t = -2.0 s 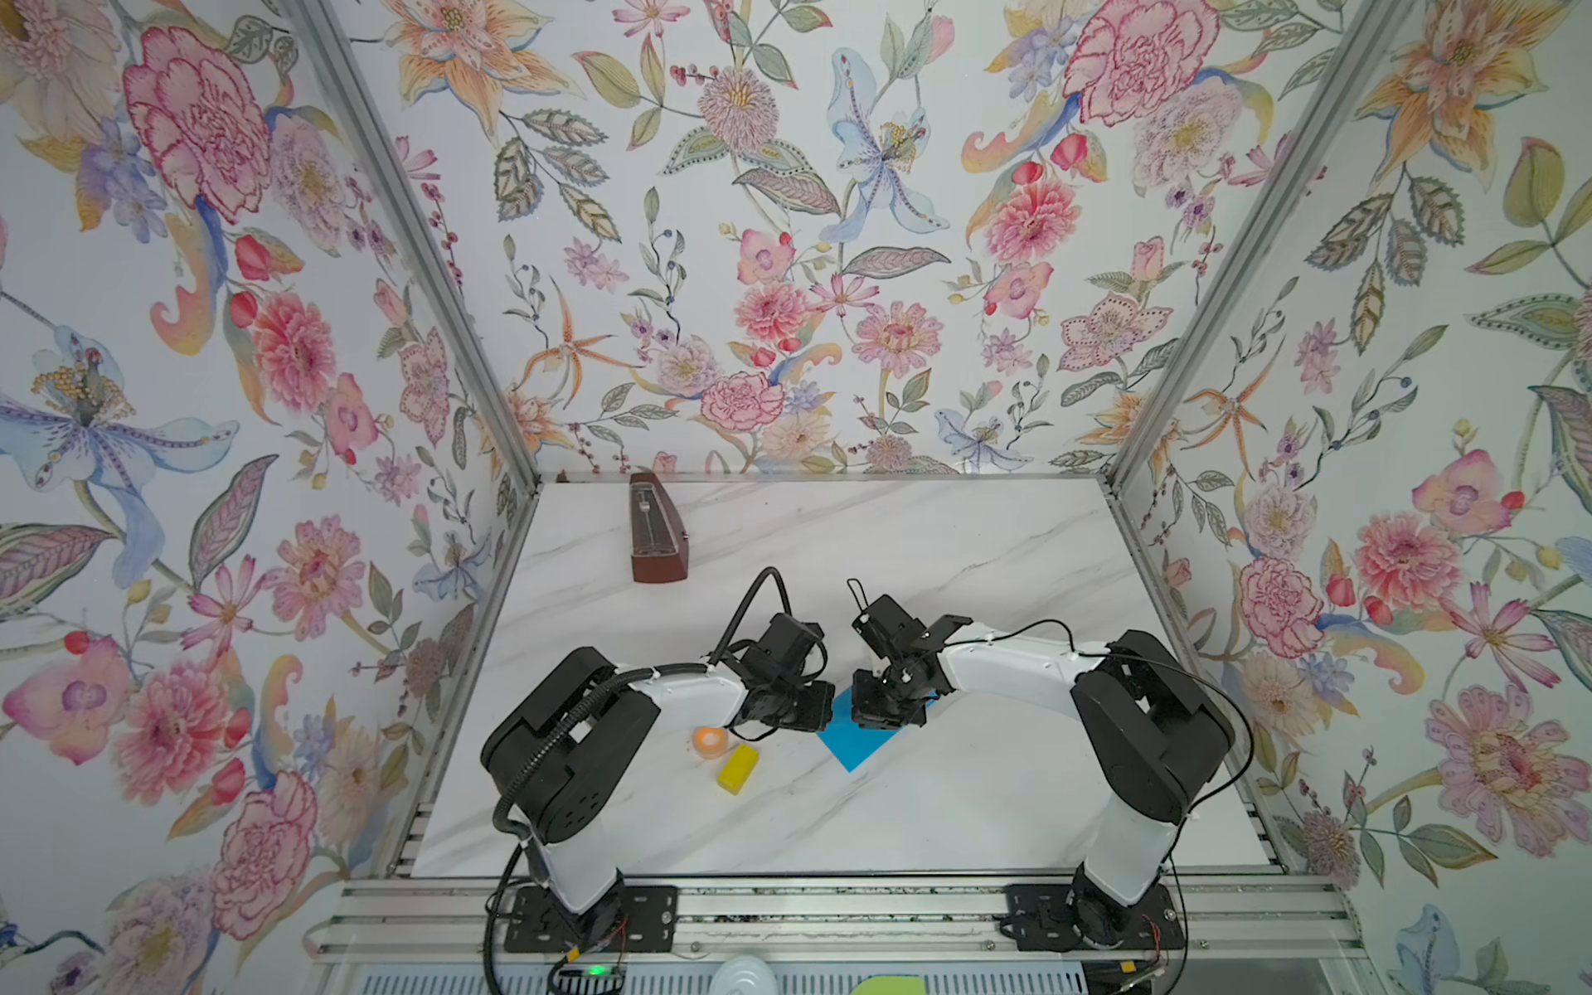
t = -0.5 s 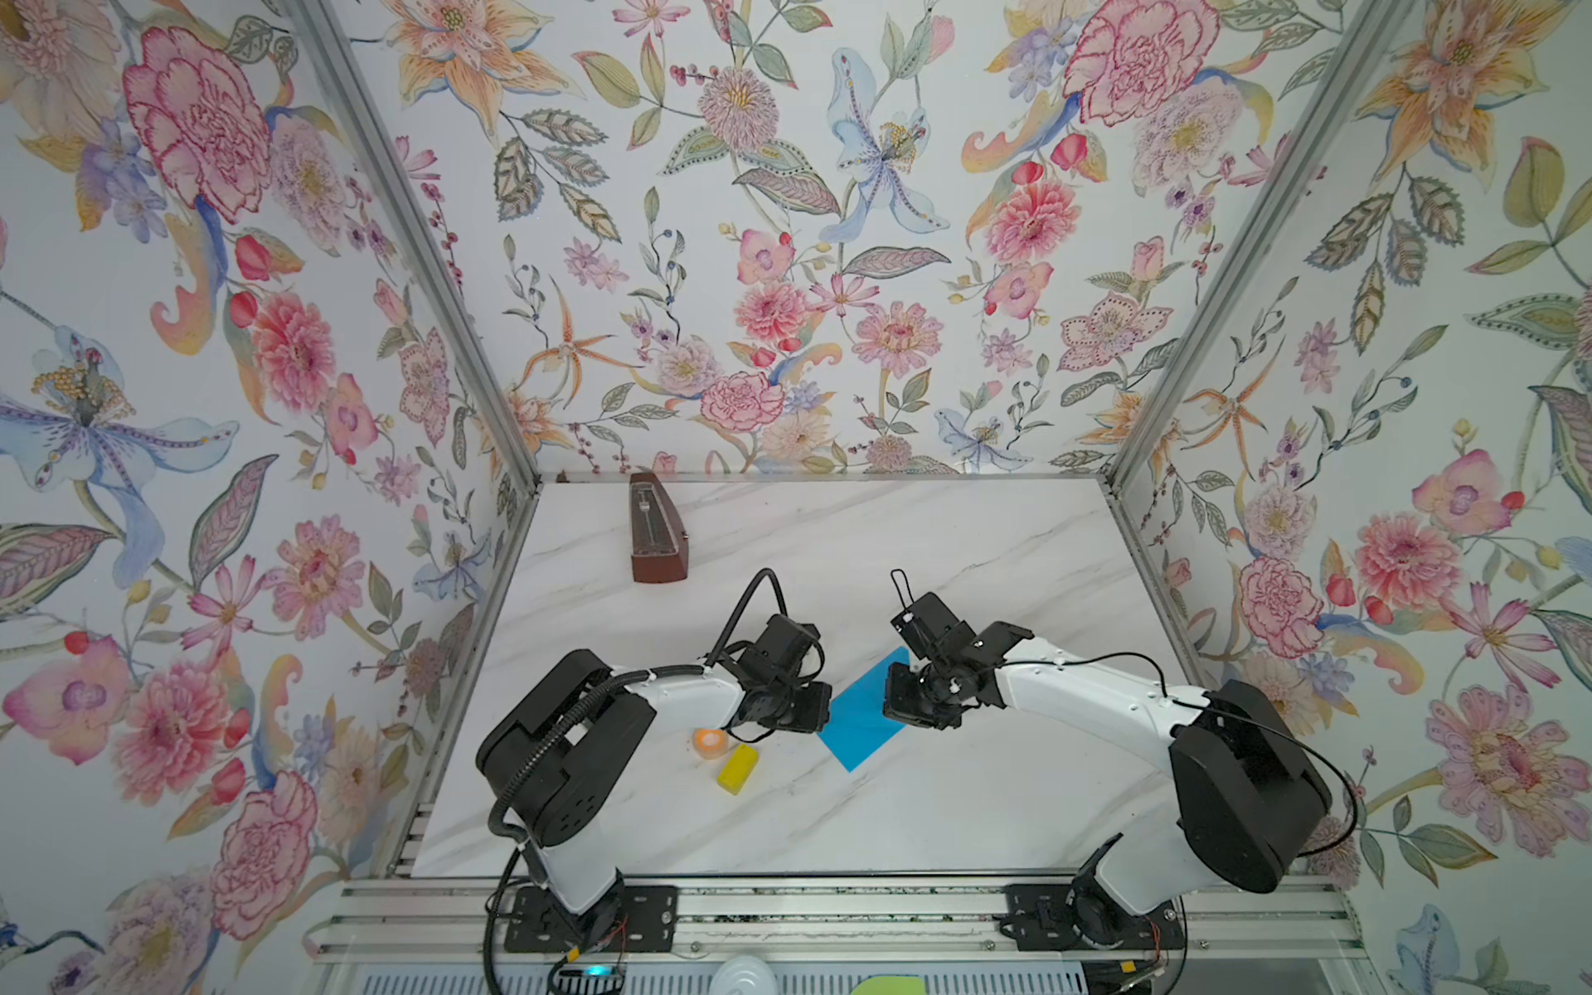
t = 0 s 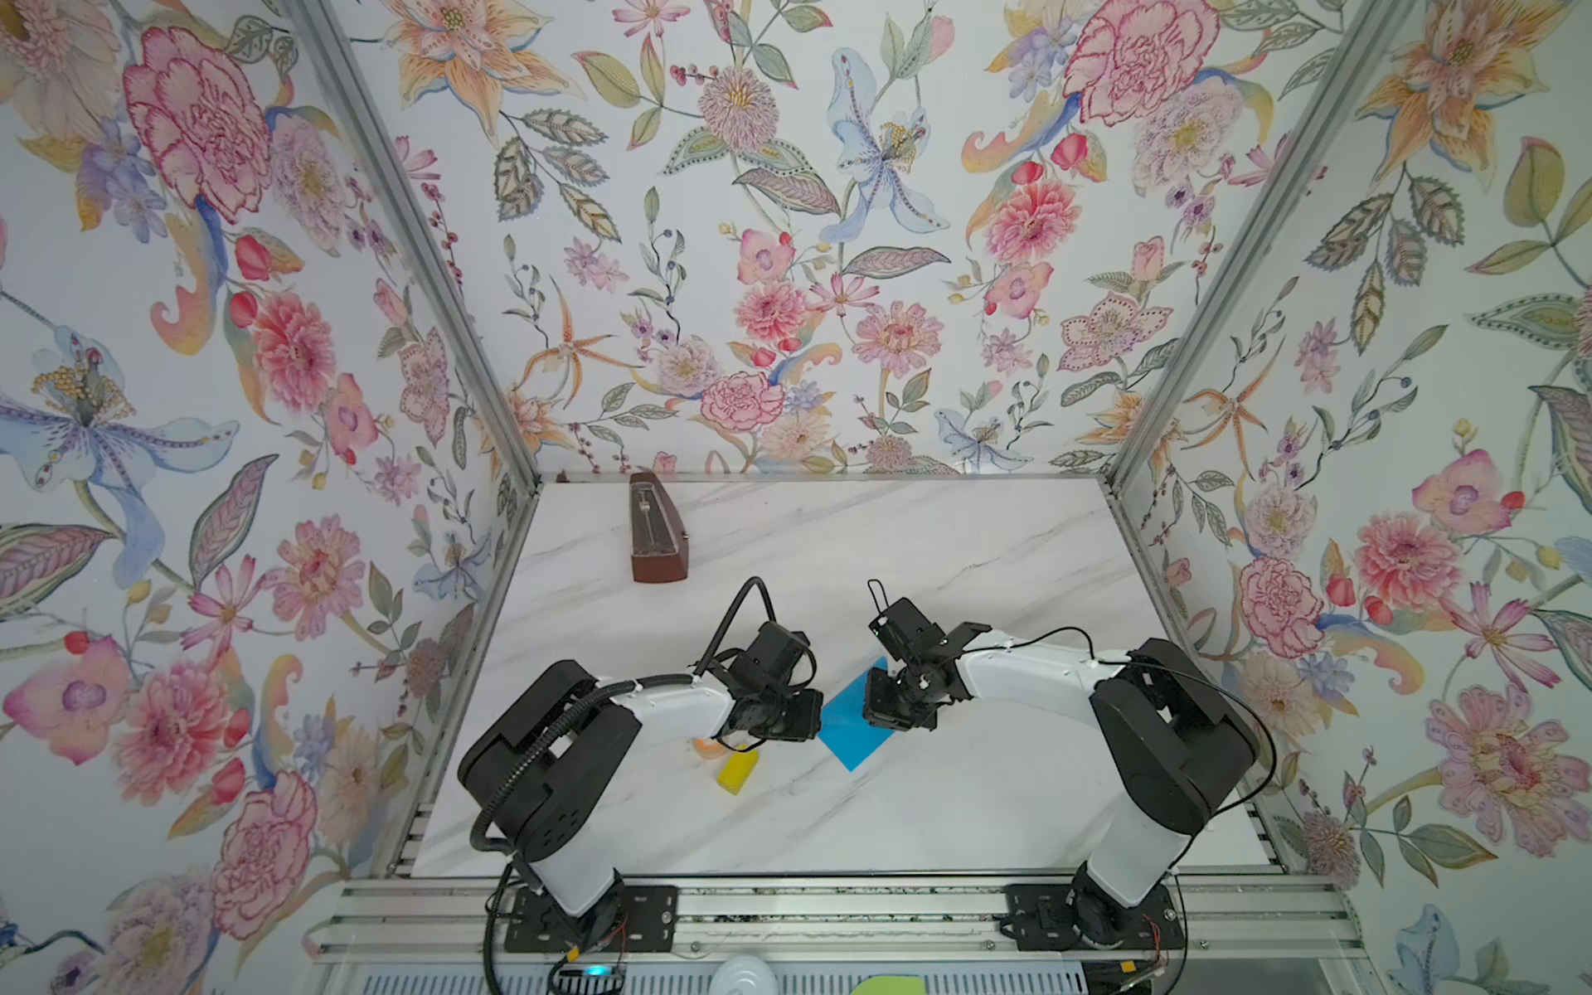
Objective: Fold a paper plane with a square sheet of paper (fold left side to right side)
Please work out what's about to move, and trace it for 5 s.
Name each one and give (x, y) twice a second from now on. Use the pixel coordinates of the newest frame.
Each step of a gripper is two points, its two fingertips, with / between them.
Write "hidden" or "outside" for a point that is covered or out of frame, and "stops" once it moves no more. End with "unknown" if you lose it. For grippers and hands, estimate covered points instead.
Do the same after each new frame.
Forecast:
blue paper sheet: (876, 706) (836, 702) (826, 701) (822, 701) (821, 701) (817, 678) (829, 665) (868, 692) (862, 692) (856, 692) (848, 700)
left gripper: (816, 729)/(816, 734) (801, 696)/(801, 703) (802, 693)/(802, 699) (807, 697)/(807, 703) (802, 703)/(802, 708) (812, 689)/(812, 694) (844, 679)/(844, 684) (891, 696)/(891, 701) (849, 659)/(846, 673) (826, 634)/(818, 664) (820, 667)/(813, 695)
right gripper: (868, 716)/(868, 721) (839, 706)/(839, 711) (831, 706)/(831, 711) (829, 708)/(829, 713) (830, 710)/(830, 715) (881, 682)/(882, 688) (933, 654)/(936, 661) (940, 659)/(943, 664) (905, 653)/(907, 661) (871, 639)/(873, 647) (862, 678)/(875, 694)

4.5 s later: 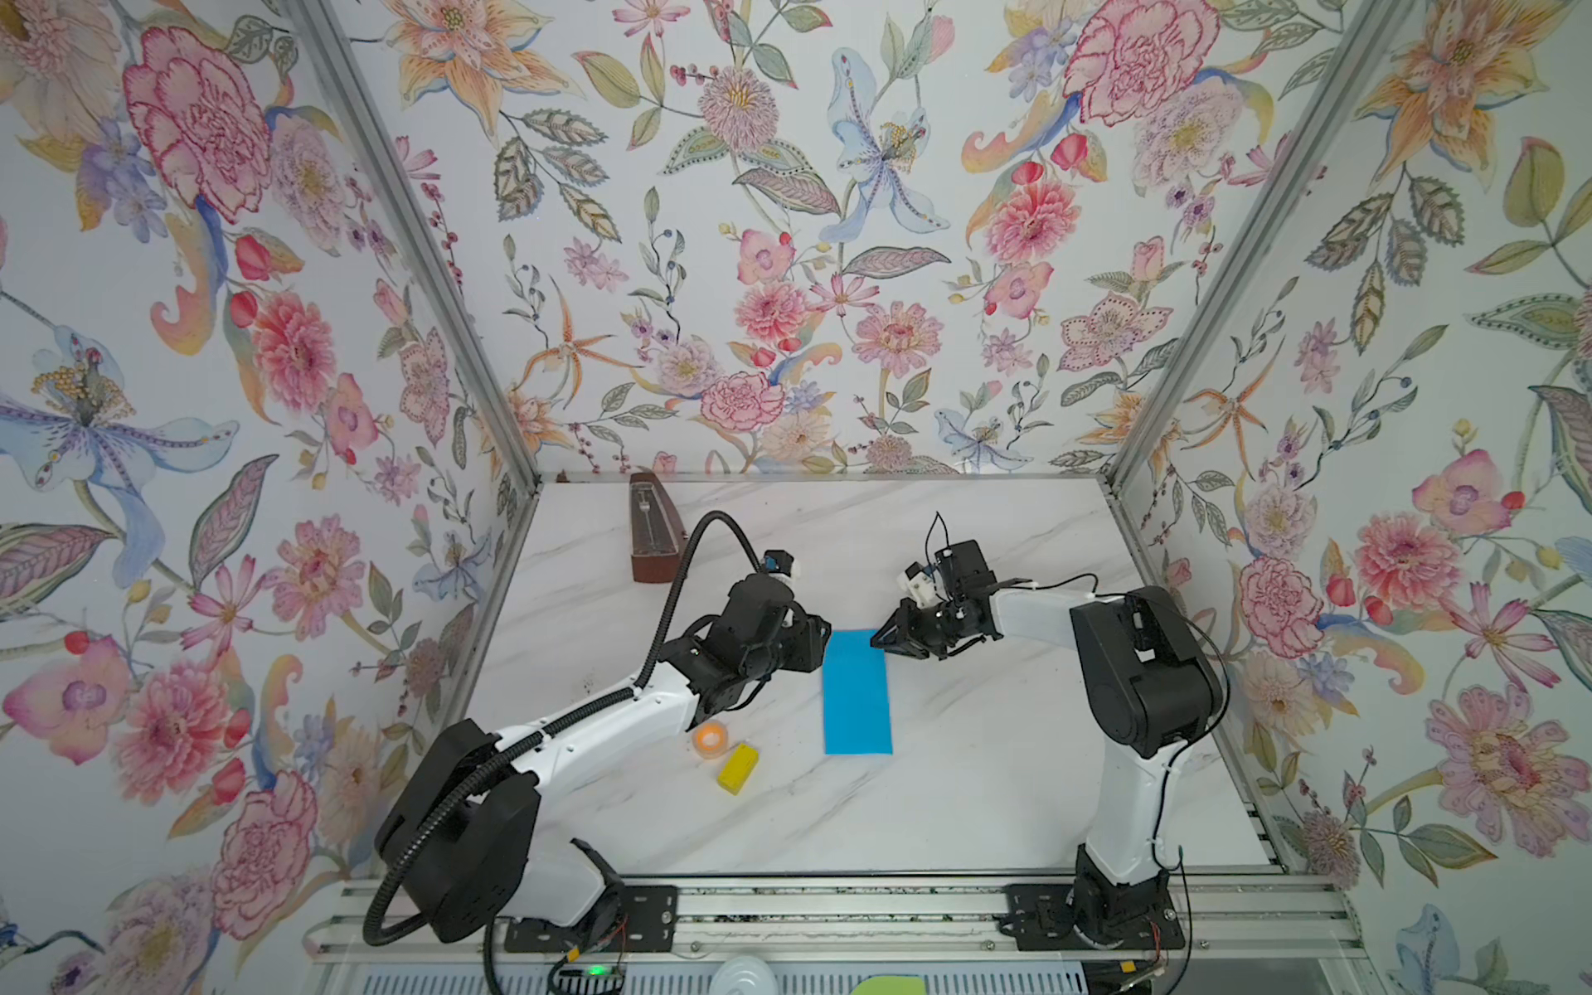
left gripper: (826, 634)/(818, 664) (820, 667)/(813, 695) (815, 700)/(807, 726) (824, 715)/(817, 737) stops
right gripper: (871, 639)/(873, 647) (862, 678)/(875, 694) (853, 716)/(878, 741) (845, 755)/(870, 782) (837, 775)/(851, 795) (834, 768)/(849, 795) stops

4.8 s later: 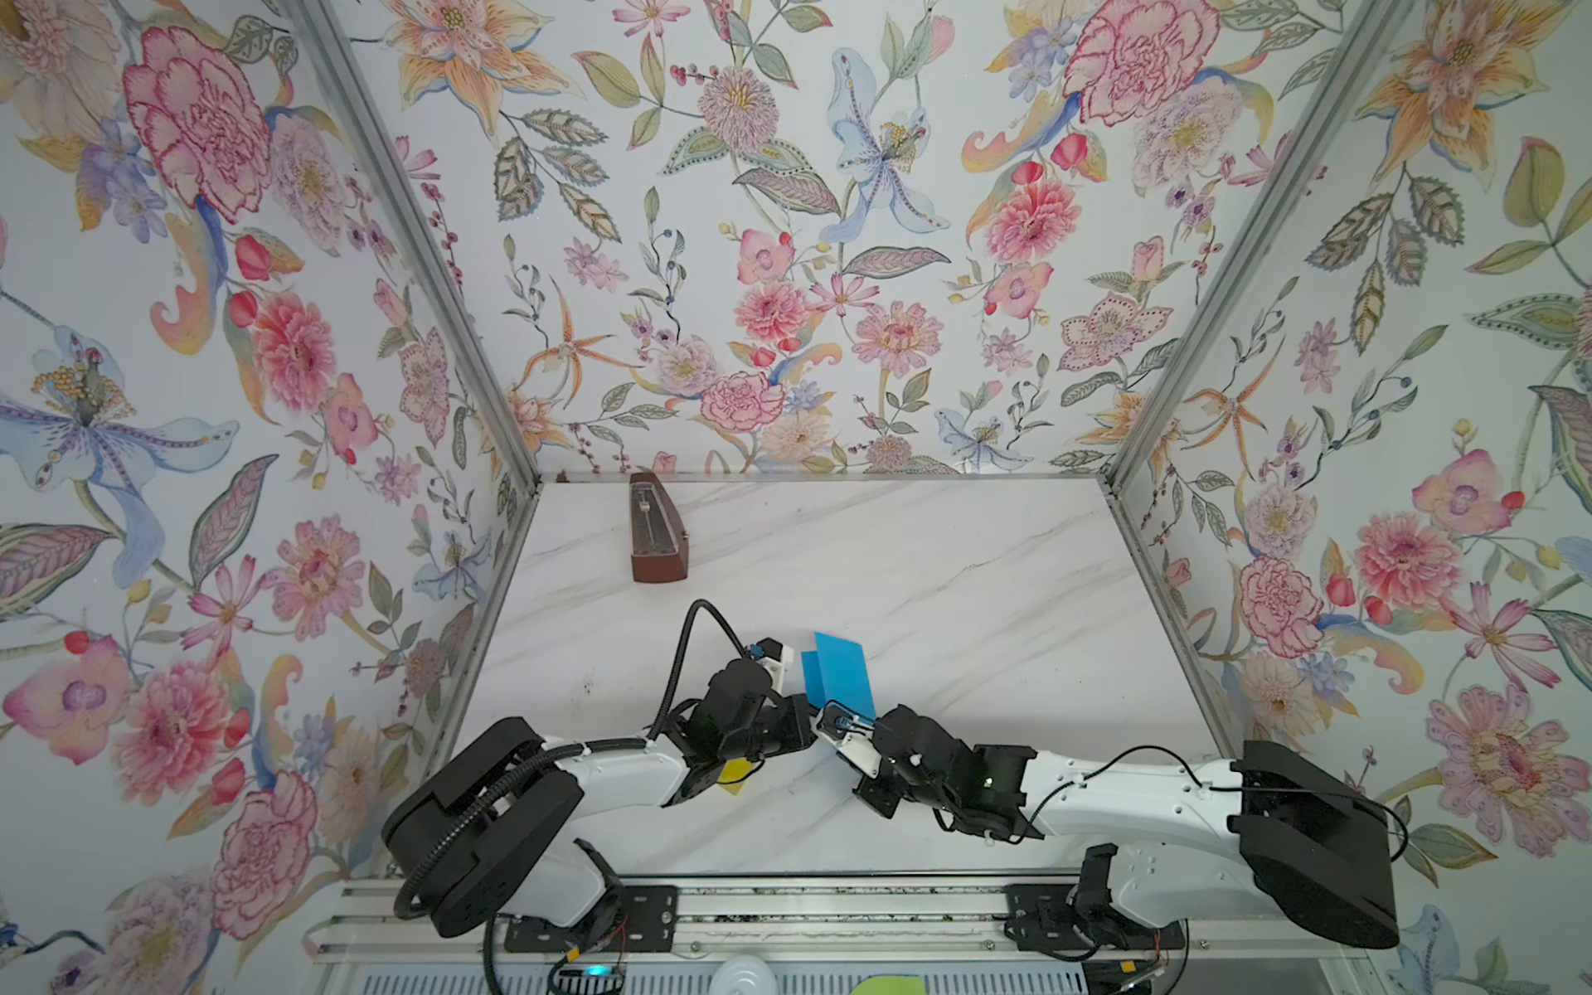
blue paper sheet: (843, 696) (839, 712) (834, 727) (832, 737) (835, 728) (839, 726) stops
left gripper: (826, 719)/(823, 729) (822, 715)/(821, 724) (819, 712)/(818, 718) (817, 708)/(817, 713) (822, 705)/(822, 710) (826, 701)/(826, 706) (828, 699)/(828, 704) (828, 699)/(828, 704) (828, 699)/(828, 704) (837, 696)/(837, 701) (847, 692)/(847, 697)
right gripper: (843, 756)/(858, 794) (831, 762)/(851, 799) (818, 769)/(844, 804) (814, 769)/(843, 804) (845, 746)/(868, 781) (854, 738)/(879, 770) (861, 734)/(881, 766) stops

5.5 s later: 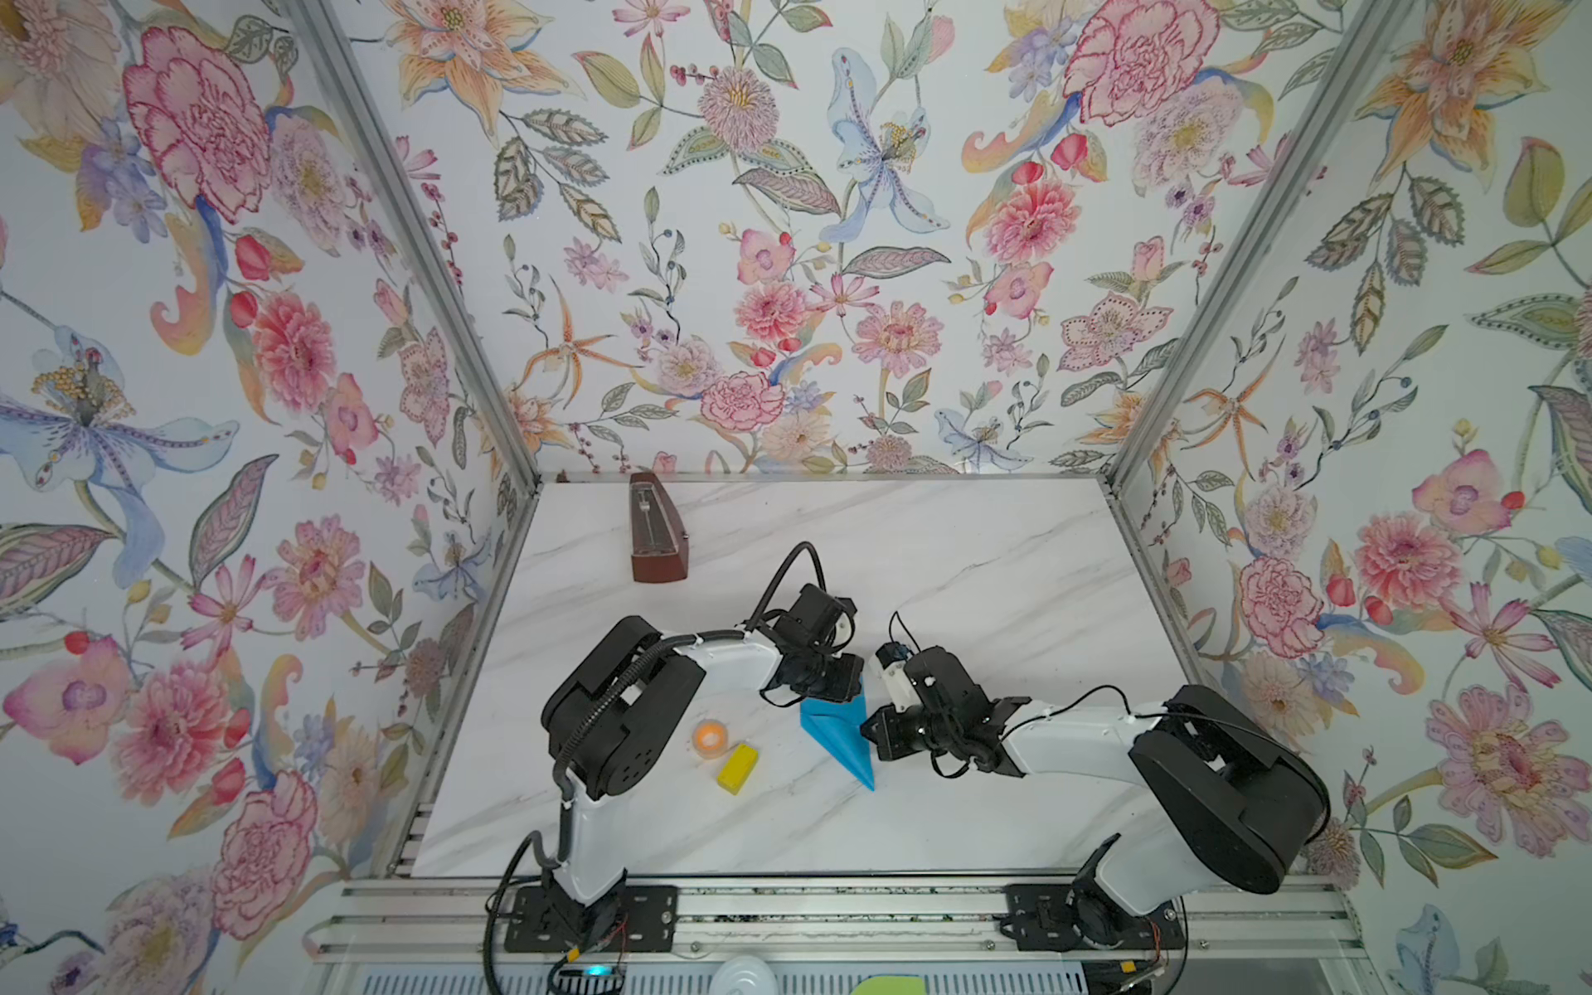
left gripper: (856, 689)/(856, 694) (856, 689)/(856, 694) (855, 697)/(855, 702) (852, 722)/(852, 727) (847, 739)/(847, 744) stops

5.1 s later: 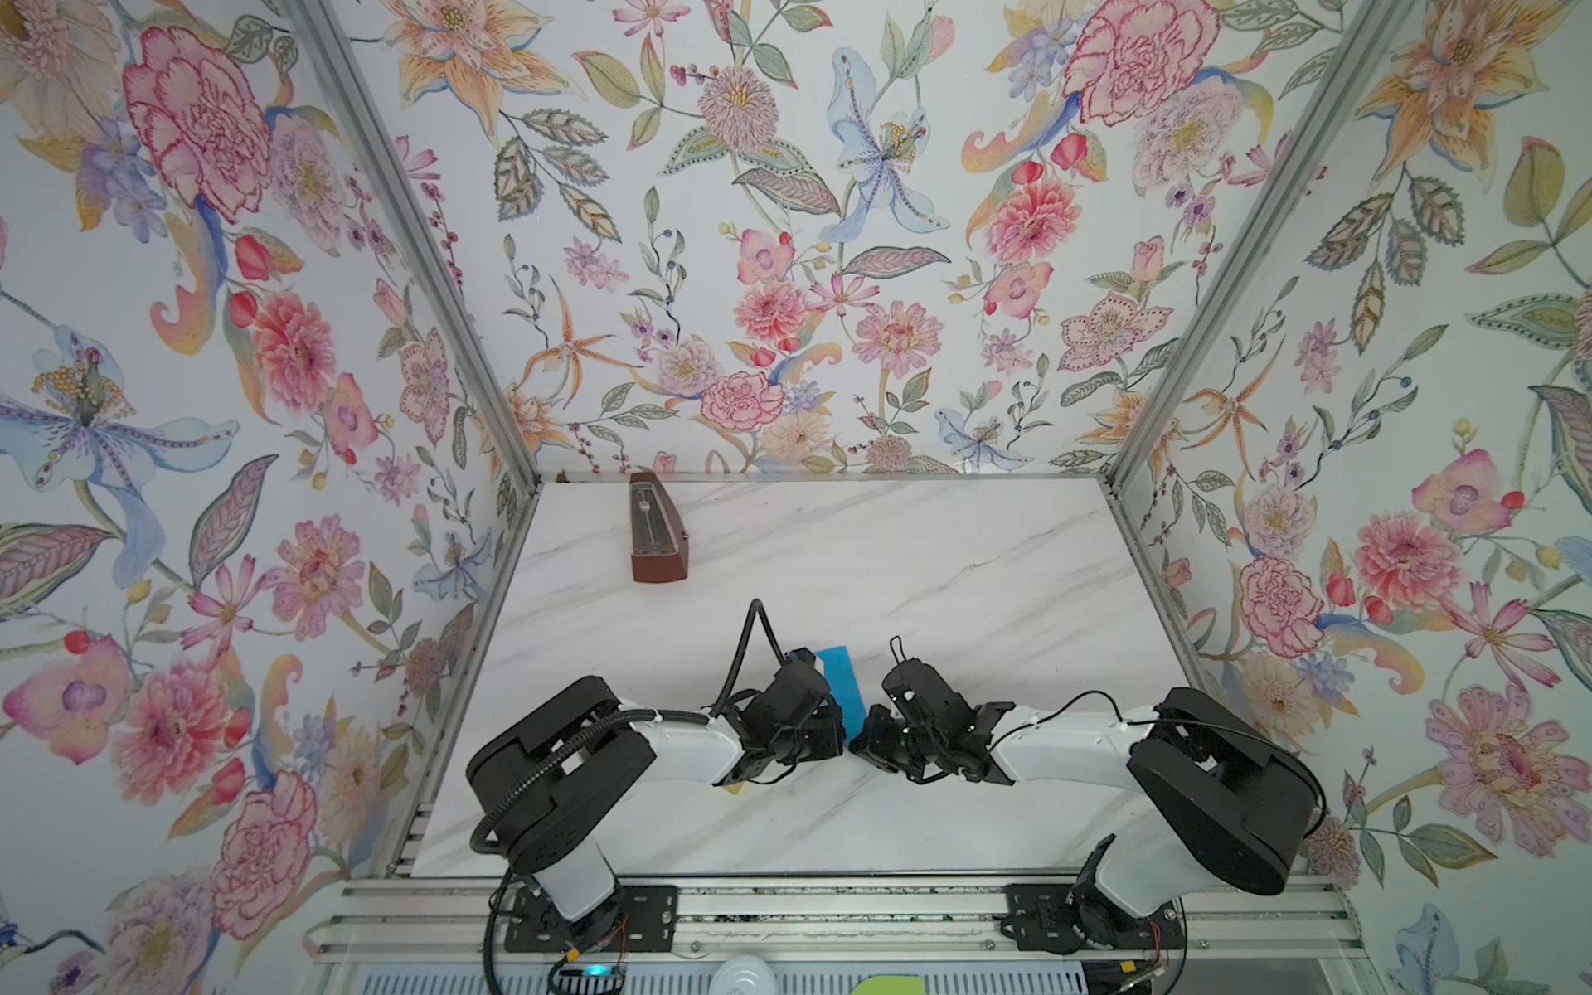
left gripper: (841, 744)/(841, 749) (841, 744)/(841, 749) (841, 744)/(841, 749) (841, 744)/(841, 749) (841, 744)/(841, 749) (840, 744)/(840, 749) (840, 744)/(840, 748) (848, 742)/(848, 747) (845, 743)/(845, 748) (821, 739)/(821, 744) (803, 729)/(803, 734)
right gripper: (848, 744)/(856, 754) (854, 749)/(861, 756) (850, 744)/(857, 750) (868, 758)/(875, 763) (883, 765)/(890, 770) (851, 739)/(856, 746) stops

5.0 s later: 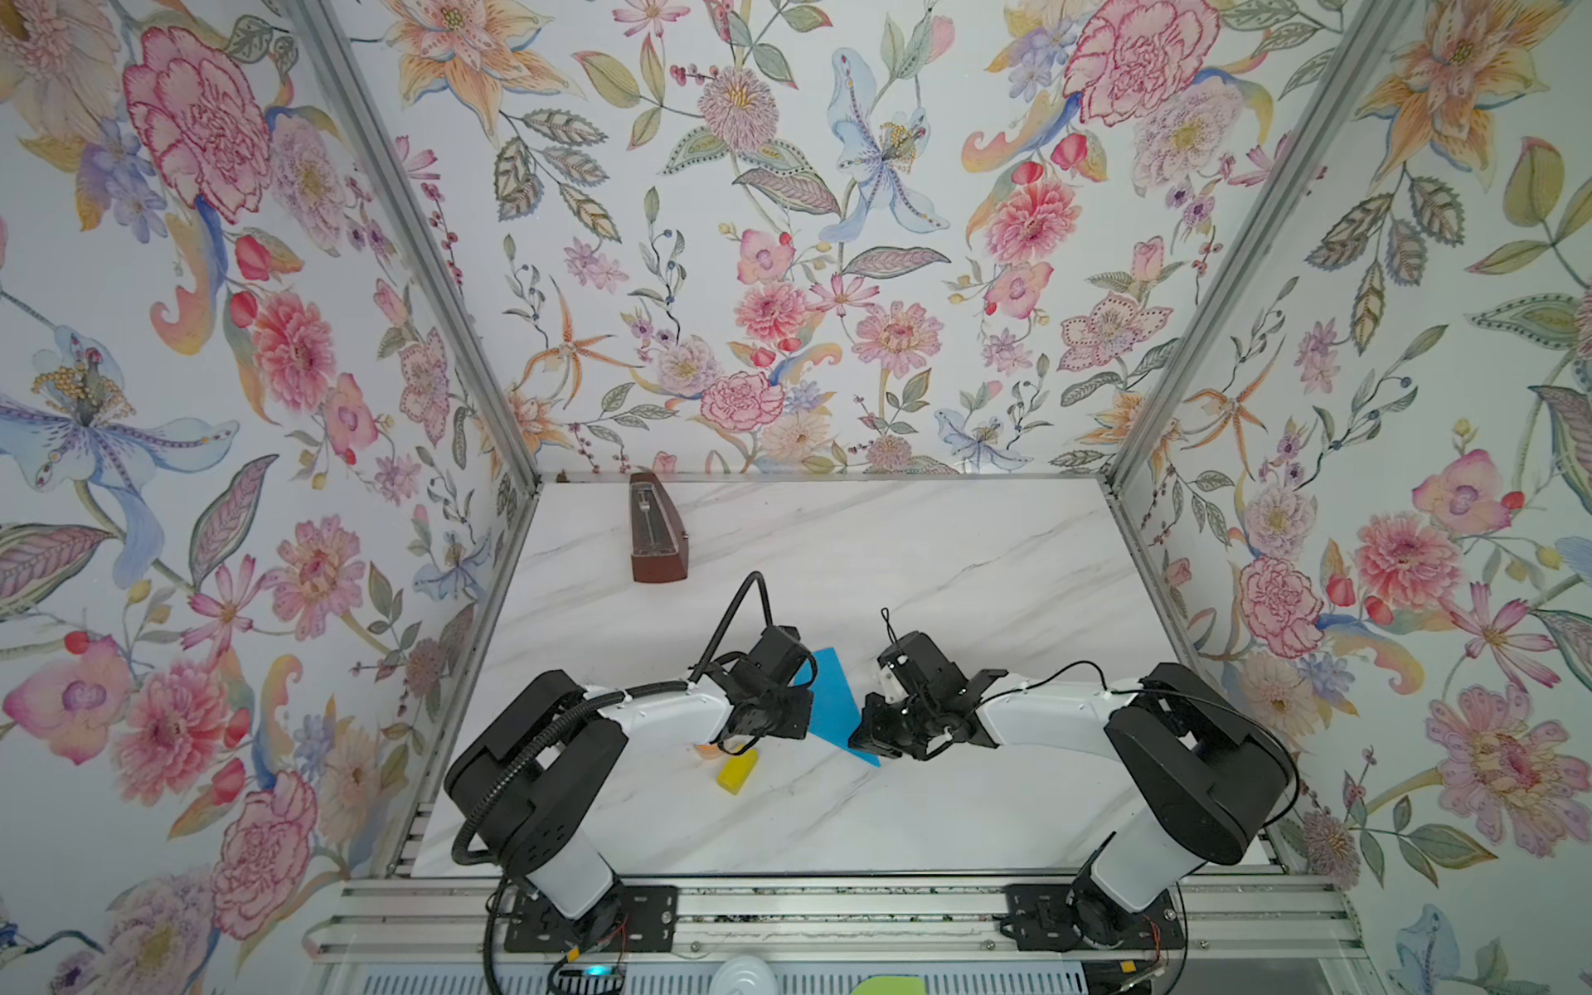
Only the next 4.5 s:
left gripper: (803, 729)/(803, 734) (804, 735)/(804, 740) (839, 746)/(839, 751) (832, 737)/(832, 742) (825, 726)/(825, 731) (814, 710)/(814, 715) (804, 701)/(803, 709) (810, 692)/(803, 717) (831, 713)/(822, 733) (845, 719)/(840, 729)

